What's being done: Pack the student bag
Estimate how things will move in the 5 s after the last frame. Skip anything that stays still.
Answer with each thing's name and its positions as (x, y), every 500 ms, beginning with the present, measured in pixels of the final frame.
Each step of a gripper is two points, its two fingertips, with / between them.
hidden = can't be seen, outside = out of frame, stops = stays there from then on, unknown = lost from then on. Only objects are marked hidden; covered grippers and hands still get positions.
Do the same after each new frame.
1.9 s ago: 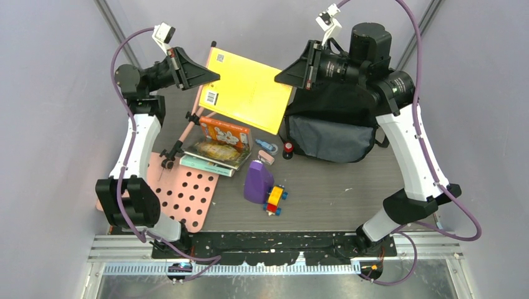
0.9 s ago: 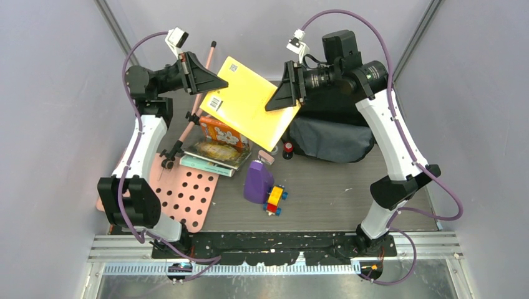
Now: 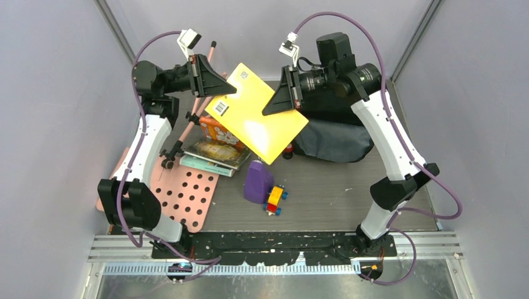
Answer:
yellow book: (257, 114) (300, 112) (333, 115) (345, 120) (348, 130) hidden (329, 112) (321, 115) hidden hidden hidden
robot's left gripper: (239, 89)/(238, 89) (245, 90)/(254, 87) (274, 109)/(290, 116) (296, 103)/(308, 113) (301, 103)/(302, 104) (300, 102)/(301, 103) (299, 100)/(299, 100) (297, 100)/(297, 100) (295, 100)/(296, 100) (288, 100)/(298, 102) (255, 96)/(276, 99)
robot's right gripper: (262, 114)/(263, 114) (301, 116)/(304, 114) (334, 119)/(337, 116) (345, 122)/(349, 119) (350, 138)/(354, 134) (345, 123)/(348, 119) (336, 113)/(338, 109) (328, 119)/(331, 113) (325, 113)/(333, 99) (314, 103)/(329, 88) (297, 68)/(319, 62)

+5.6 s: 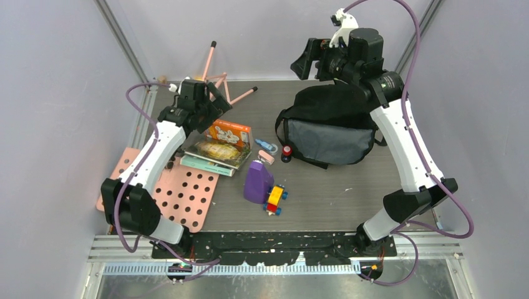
orange book: (226, 134) (226, 134) (226, 134) (233, 128) (238, 115) (243, 115) (243, 116) hidden (241, 109) (267, 141) (274, 165)
dark book with gold cover art: (217, 152) (217, 152) (217, 152) (219, 150) (222, 147) (225, 142) (229, 136) stops
robot's left gripper: (212, 122)/(231, 106) (207, 133)/(221, 114) (209, 132)/(221, 118) (215, 125)/(218, 121) (219, 106)/(222, 102) (227, 105)/(229, 100) (229, 106)/(231, 101) (228, 106)/(230, 101) (226, 105)/(229, 100) (210, 103)/(225, 83) (204, 93)/(224, 80)
robot's right gripper: (292, 67)/(315, 65) (292, 70)/(316, 67) (293, 73)/(316, 69) (285, 79)/(307, 73) (244, 102)/(264, 90) (234, 124)/(254, 107) (244, 128)/(261, 109) (246, 131)/(259, 113) (247, 126)/(255, 113) (247, 114)/(258, 103) (267, 82)/(267, 82)

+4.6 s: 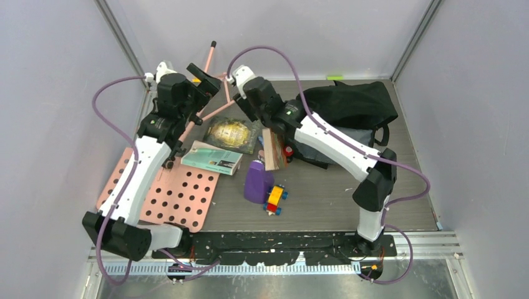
orange book: (274, 149) (274, 165) (274, 165) (274, 165) (274, 165) (274, 165) (273, 165) (275, 160) (300, 148) (326, 137) (348, 128)
pink eraser: (264, 157) hidden hidden hidden hidden hidden hidden (252, 160) stops
robot's left gripper: (203, 99)/(220, 81) (211, 97)/(231, 84) (238, 141)/(253, 125) (242, 148)/(258, 132) (235, 133)/(252, 123) (234, 129)/(251, 122) (224, 127)/(242, 121) (223, 129)/(240, 123) (231, 125)/(249, 126) (270, 127)/(284, 145) (310, 124)/(316, 150)
robot's right gripper: (251, 106)/(262, 98) (269, 85)/(269, 85) (267, 104)/(276, 100) (264, 135)/(284, 122) (270, 178)/(286, 162) (277, 184)/(293, 165) (274, 180)/(289, 161) (277, 166)/(281, 161) (290, 155)/(295, 150) (331, 152)/(338, 147) (345, 134)/(352, 128)

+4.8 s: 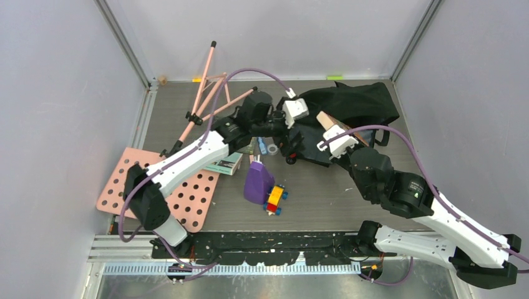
orange book: (342, 134) (355, 122) (345, 111) (344, 106) (339, 109) (335, 107) (336, 109) (334, 123) (334, 126) hidden hidden
robot's left gripper: (296, 125)/(306, 148) (319, 113)/(323, 141) (319, 124)/(321, 150) (322, 116)/(322, 141) (319, 138)/(319, 139) (318, 142)/(318, 143) (318, 141)/(318, 142) (319, 140)/(319, 141) (317, 126)/(326, 146) (273, 130)/(291, 146) (199, 156)/(221, 148)
robot's right gripper: (344, 143)/(351, 137) (350, 129)/(357, 123) (343, 118)/(349, 112) (342, 113)/(349, 108) (340, 115)/(346, 110) (336, 107)/(341, 102) (339, 113)/(344, 109) (344, 106)/(362, 97) (343, 106)/(365, 99) (333, 119)/(353, 116) (321, 132)/(338, 128)

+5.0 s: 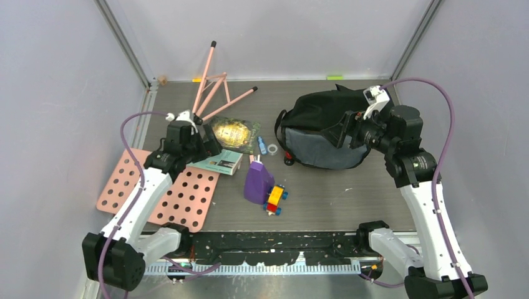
teal paperback book: (212, 158) (212, 158) (213, 158) (212, 156) (210, 143) (224, 114) (233, 113) (239, 119) (245, 121) (261, 123) (311, 134)
robot's left gripper: (201, 154)/(222, 147) (189, 170)/(204, 155) (191, 169)/(201, 157) (196, 156)/(198, 152) (194, 141)/(197, 139) (206, 101)/(208, 101) (220, 104)/(221, 106) (226, 113)/(227, 118) (228, 109)/(229, 113) (228, 102)/(235, 115) (271, 133)/(280, 149)
robot's right gripper: (322, 132)/(339, 128) (316, 136)/(332, 132) (315, 137)/(331, 132) (316, 136)/(331, 132) (314, 127)/(333, 122) (271, 126)/(286, 116) (247, 134)/(256, 121) (248, 144)/(250, 127) (254, 139)/(253, 128) (265, 136)/(267, 130) (322, 149)/(327, 143)

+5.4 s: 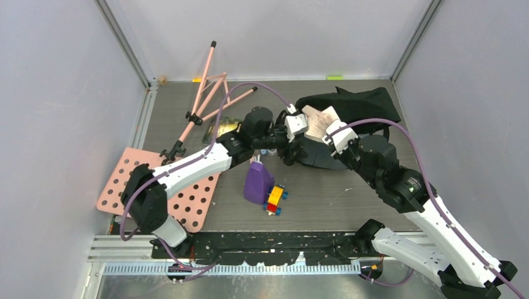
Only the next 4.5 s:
teal paperback book: (324, 132) (330, 118) (329, 107) (330, 109) (340, 113) (339, 117) (336, 121) (332, 124) (324, 126) (316, 128)
robot's left gripper: (302, 137)/(308, 155) (312, 127)/(316, 147) (315, 130)/(317, 142) (312, 138)/(313, 138) (313, 138)/(313, 138) (313, 138)/(313, 138) (313, 138)/(313, 138) (310, 129)/(314, 140) (283, 118)/(298, 139) (217, 137)/(238, 135)
robot's right gripper: (339, 145)/(345, 140) (344, 127)/(350, 122) (340, 119)/(345, 113) (339, 123)/(344, 118) (347, 126)/(351, 121) (344, 127)/(348, 122) (337, 119)/(352, 100) (333, 119)/(351, 102) (324, 132)/(342, 115) (286, 133)/(300, 117)

